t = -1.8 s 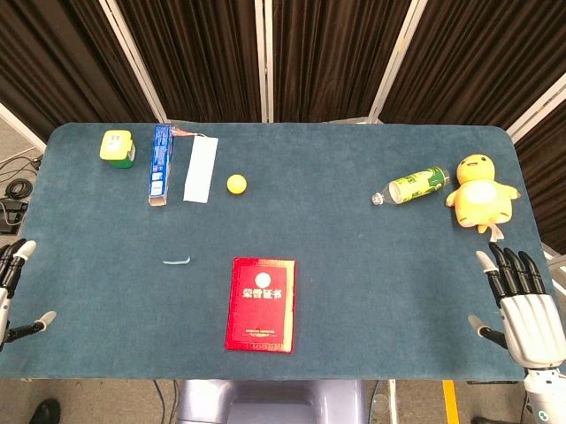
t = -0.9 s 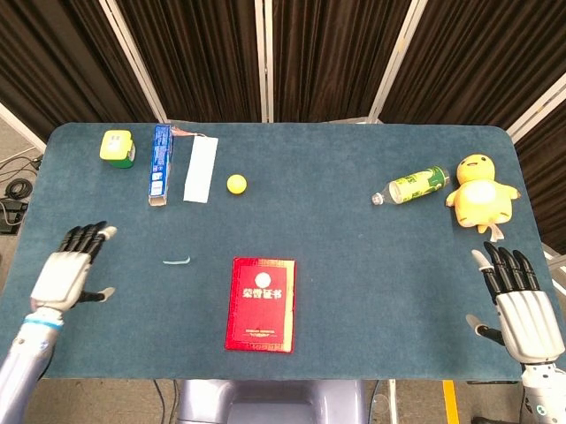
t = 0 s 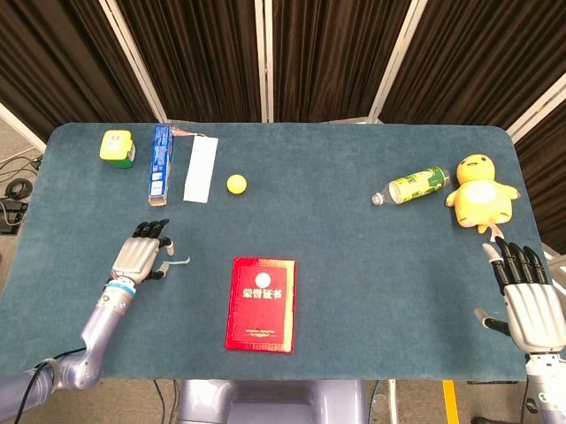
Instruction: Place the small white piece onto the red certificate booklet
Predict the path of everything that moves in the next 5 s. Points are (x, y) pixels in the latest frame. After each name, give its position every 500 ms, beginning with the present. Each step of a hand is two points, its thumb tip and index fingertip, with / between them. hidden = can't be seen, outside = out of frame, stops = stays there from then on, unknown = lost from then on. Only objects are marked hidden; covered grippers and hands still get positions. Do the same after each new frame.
small white strip: (177, 261) (177, 261) (196, 263) (224, 268) (254, 284) (261, 298) stops
left robot hand: (167, 264)/(171, 253) (171, 267)/(174, 259) (189, 266)/(192, 259) (218, 270)/(222, 265) (248, 288)/(256, 280) (245, 298)/(264, 273) (212, 282)/(239, 231) (114, 268)/(111, 201) (85, 280)/(72, 210) stops
right robot hand: (476, 309)/(484, 245) (478, 307)/(488, 242) (479, 307)/(489, 241) (481, 306)/(491, 240) (484, 304)/(496, 238) (486, 303)/(498, 237) (481, 301)/(488, 240) (445, 289)/(427, 249) (356, 297)/(330, 276) (296, 302)/(282, 292) (272, 304)/(263, 300)

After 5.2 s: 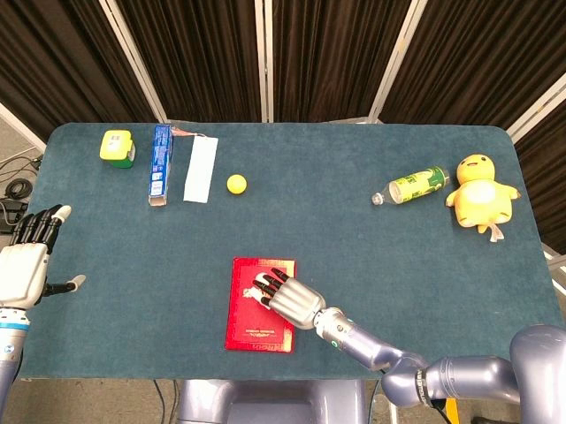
small white strip: (261, 298) (264, 299) (267, 299) (279, 302) hidden hidden hidden hidden hidden hidden hidden

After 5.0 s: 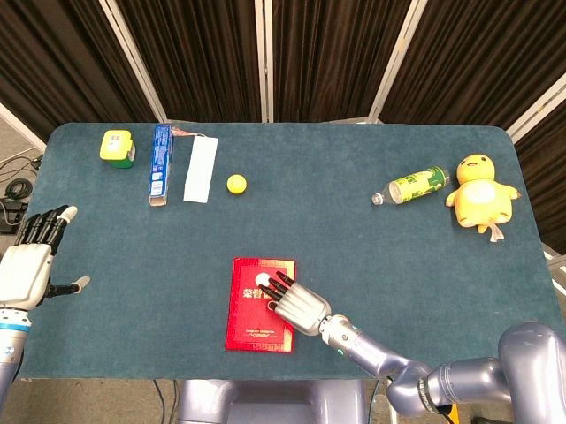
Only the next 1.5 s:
right robot hand: (279, 307)/(271, 305) (282, 307)/(274, 304) (280, 305)/(271, 301) (311, 284)/(293, 269)

